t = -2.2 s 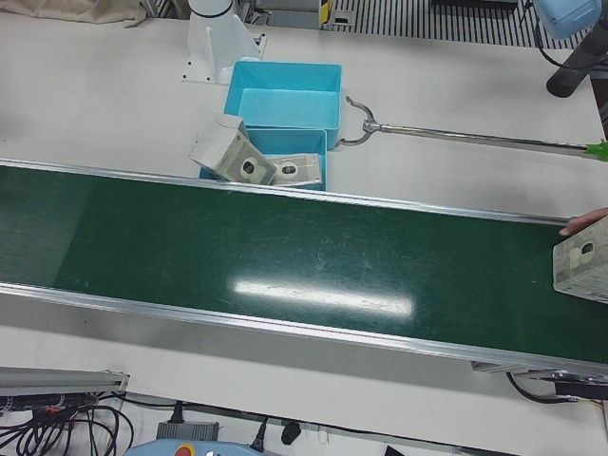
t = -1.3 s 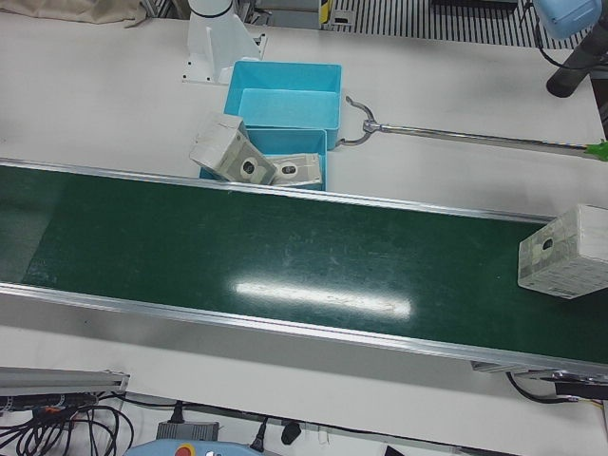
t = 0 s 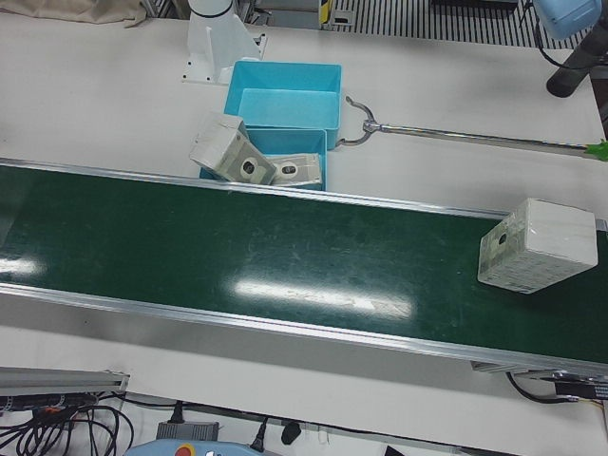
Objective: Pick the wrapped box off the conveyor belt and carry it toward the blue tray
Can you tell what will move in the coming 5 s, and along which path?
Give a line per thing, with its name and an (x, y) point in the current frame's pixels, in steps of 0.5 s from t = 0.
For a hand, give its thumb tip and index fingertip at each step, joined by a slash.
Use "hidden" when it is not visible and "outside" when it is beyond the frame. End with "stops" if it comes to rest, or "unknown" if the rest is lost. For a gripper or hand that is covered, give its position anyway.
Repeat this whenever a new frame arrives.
wrapped white box: (535, 246) (513, 244) (491, 242) (469, 239) (456, 238) (438, 236) (419, 234) (395, 230) (374, 228) (354, 226) (334, 223)
metal grabber with green handle: (480, 139) (480, 139) (480, 139) (480, 139) (480, 139) (480, 139) (480, 139) (480, 139) (480, 139) (485, 133) (492, 127)

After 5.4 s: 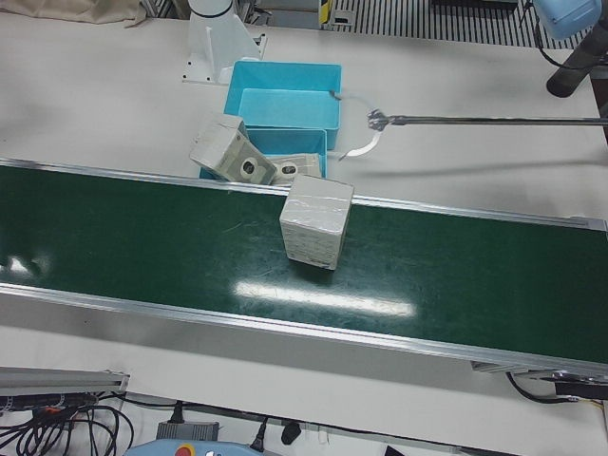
wrapped white box: (316, 221) (305, 220) (290, 219) (266, 215) (243, 213) (225, 211) (208, 210) (198, 208) (184, 206) (162, 204) (143, 202)
wrapped white box: (244, 162) (244, 162) (251, 157) (276, 131) (288, 94) (285, 98) (280, 110) stops
metal grabber with green handle: (498, 122) (457, 152) (428, 168) (444, 133) (456, 93) (470, 86) (484, 85) stops
human hand on the right: outside outside (565, 167)/(563, 193) (587, 138)/(587, 164) (595, 107)/(589, 135) outside outside outside outside outside outside

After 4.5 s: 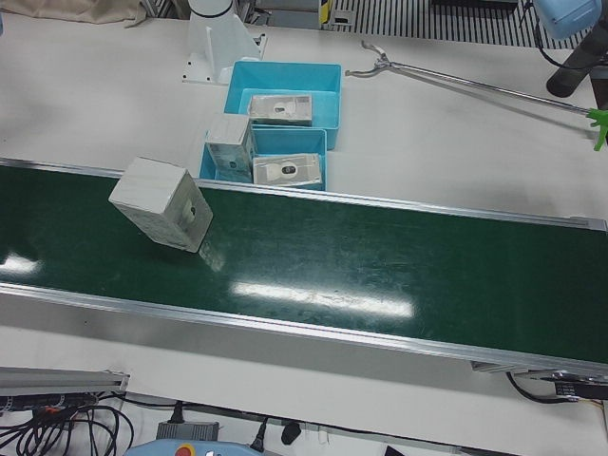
wrapped white box: (163, 204) (145, 202) (126, 199) (109, 197) (92, 195) (75, 193) (59, 192) (43, 190) (25, 188) (16, 187) (9, 185)

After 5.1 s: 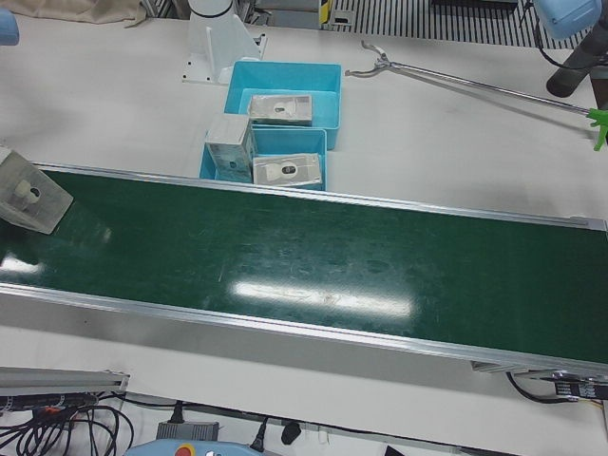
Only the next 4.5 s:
wrapped white box: (9, 185) (4, 180) (22, 130) (40, 80) (116, 101) (186, 124) (232, 133) (243, 141) (248, 150) (253, 158)
left white robot hand: outside outside outside (23, 46)/(22, 96) (102, 77)/(105, 124) (170, 103)/(182, 144) (203, 111)/(228, 149) outside outside outside

